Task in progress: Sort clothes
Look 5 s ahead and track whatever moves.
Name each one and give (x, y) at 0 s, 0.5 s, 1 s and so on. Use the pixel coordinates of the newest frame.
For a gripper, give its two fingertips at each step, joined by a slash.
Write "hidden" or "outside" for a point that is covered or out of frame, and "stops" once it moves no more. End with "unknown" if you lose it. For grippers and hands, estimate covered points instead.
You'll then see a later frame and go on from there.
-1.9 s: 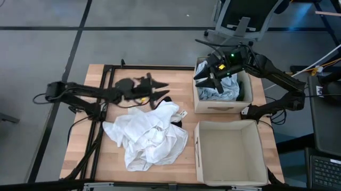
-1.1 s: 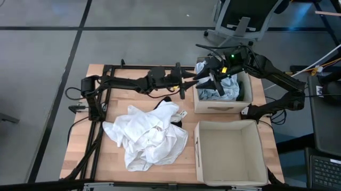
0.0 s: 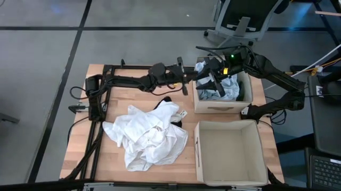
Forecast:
robot's left gripper: (201, 73)/(201, 73) (193, 62)/(193, 62) (196, 67)/(196, 68) (195, 69)/(196, 73) (175, 81)/(176, 86) (164, 89)/(165, 93) (154, 105)/(155, 110) (144, 117)/(144, 122) (141, 119)/(141, 124) stops
robot's right gripper: (197, 89)/(194, 81) (208, 89)/(203, 81) (207, 84)/(207, 76) (202, 81)/(205, 73) (213, 88)/(216, 82) (216, 79)/(219, 72) (196, 92)/(196, 84) (174, 104)/(173, 95) (162, 124)/(161, 111) (162, 133)/(160, 122) (162, 127)/(162, 123)

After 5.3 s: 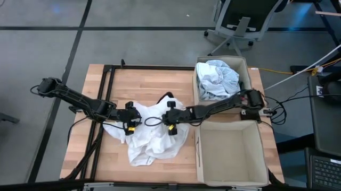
white shirt: (150, 131) (154, 121) (159, 105) (169, 86) (191, 69) (213, 84) (228, 103) (229, 130) (219, 147) (211, 148) (210, 146)
robot's left gripper: (142, 118)/(142, 123) (142, 118)/(142, 123) (140, 111)/(140, 116) (137, 104)/(138, 108) (138, 105)/(138, 109) (138, 105)/(139, 109) (138, 105)/(139, 109) (138, 105)/(139, 109) (138, 105)/(139, 109) (139, 104)/(140, 109) (141, 105)/(142, 110)
robot's right gripper: (161, 118)/(161, 117) (163, 105)/(163, 104) (167, 87)/(167, 86) (179, 67)/(179, 65) (205, 44)/(206, 42) (229, 62)/(230, 60) (252, 85)/(253, 83) (248, 122)/(249, 120) (236, 145)/(237, 143) (222, 138)/(222, 137) (224, 139)/(225, 138)

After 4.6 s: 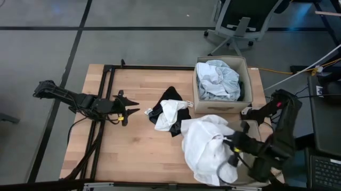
white shirt: (209, 149) (210, 145) (211, 147) (213, 147) (215, 148) (217, 148) (218, 147) stops
robot's right gripper: (220, 138)/(220, 137) (225, 141)/(226, 140) (229, 148)/(234, 144) (227, 151)/(234, 145) (213, 139)/(218, 130) (183, 150)/(183, 138) (192, 154)/(192, 143) (201, 146)/(202, 137) (199, 133)/(199, 132) (191, 127)/(191, 127) (203, 119)/(203, 118)

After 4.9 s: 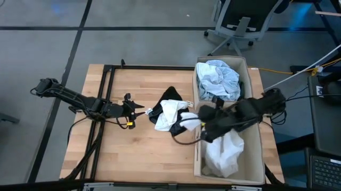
robot's right gripper: (199, 119)/(200, 119) (221, 128)/(221, 127) (236, 144)/(237, 143) (227, 145)/(232, 142) (233, 151)/(240, 147) (221, 137)/(226, 132) (199, 109)/(205, 101) (171, 108)/(175, 100) (169, 106)/(173, 100) (170, 114)/(172, 108) (170, 111)/(170, 110)

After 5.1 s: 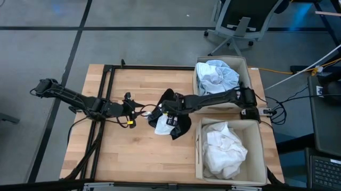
white underwear: (168, 119) (170, 114) (178, 112) (198, 119) (212, 142) (225, 147) (226, 145) (227, 151) stops
robot's right gripper: (170, 111)/(170, 110) (171, 107)/(171, 107) (183, 106)/(183, 106) (206, 113)/(206, 113) (219, 136)/(219, 136) (234, 139)/(234, 139) (231, 137)/(232, 136) (233, 146)/(239, 142) (230, 136)/(236, 130) (209, 105)/(216, 99) (180, 108)/(186, 100)

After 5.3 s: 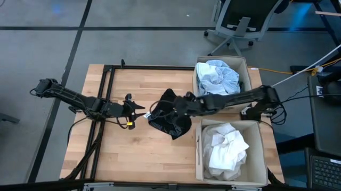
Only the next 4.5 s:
black underwear: (170, 115) (170, 115) (169, 115) (168, 115) (170, 117) (176, 119) (185, 104) (207, 105) (221, 123) (224, 138)
robot's right gripper: (172, 114)/(177, 104) (169, 121)/(174, 109) (168, 121)/(173, 111) (170, 120)/(171, 118) (171, 121)/(171, 121) (173, 113)/(174, 113) (186, 97)/(186, 97) (210, 92)/(210, 92) (225, 119)/(225, 118) (227, 134)/(227, 133)

